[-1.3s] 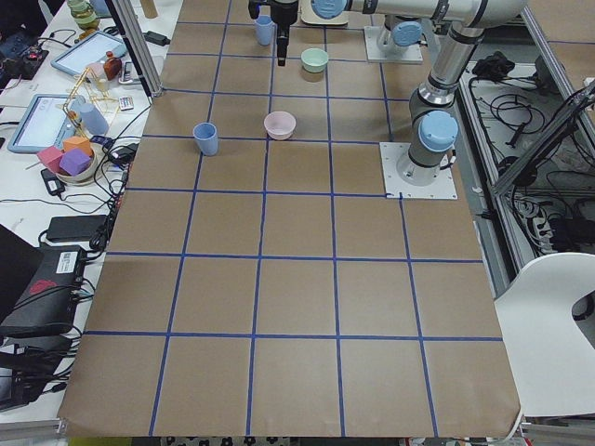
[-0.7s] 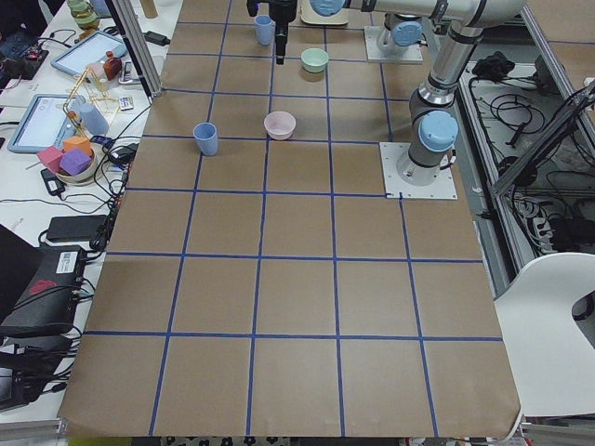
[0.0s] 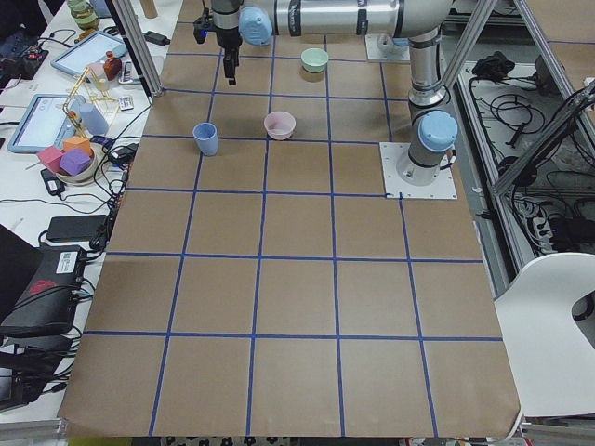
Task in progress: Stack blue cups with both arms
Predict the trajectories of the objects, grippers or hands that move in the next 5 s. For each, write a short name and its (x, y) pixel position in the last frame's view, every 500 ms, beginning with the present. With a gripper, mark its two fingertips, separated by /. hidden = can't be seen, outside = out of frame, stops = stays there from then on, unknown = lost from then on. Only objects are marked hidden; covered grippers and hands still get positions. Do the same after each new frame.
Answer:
blue cup: (206, 139) (206, 139) (209, 130) (213, 113) (221, 98) (235, 85) (241, 79) stops
blue cup: (264, 30) (264, 30) (264, 30) (264, 30) (264, 30) (264, 30) (264, 30) (264, 30) (261, 31) (253, 35) (244, 39)
right gripper: (232, 85)/(232, 80) (213, 116)/(214, 111) (208, 120)/(209, 115) (213, 104)/(213, 100) (221, 88)/(221, 86) (235, 76)/(235, 73) (241, 72)/(242, 68) (245, 64)/(246, 59) (253, 50)/(254, 46) (261, 58)/(262, 53) (270, 65)/(270, 60)

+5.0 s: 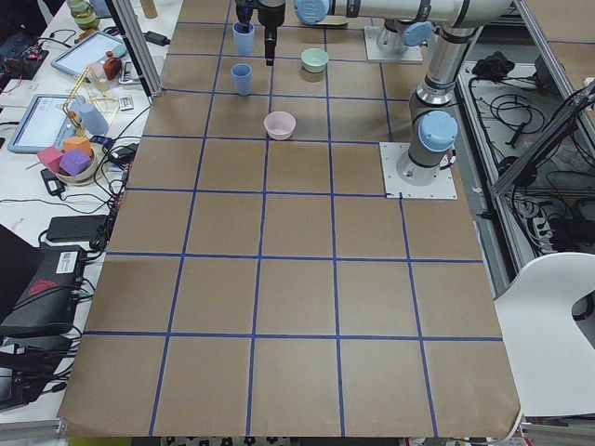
blue cup: (244, 39) (241, 46) (239, 52) (239, 57) (240, 60) (240, 64) stops
left gripper: (244, 32)/(244, 29) (242, 38)/(242, 35) (240, 44)/(240, 41) (239, 49)/(239, 46) (240, 53)/(240, 48) outside outside outside outside outside outside

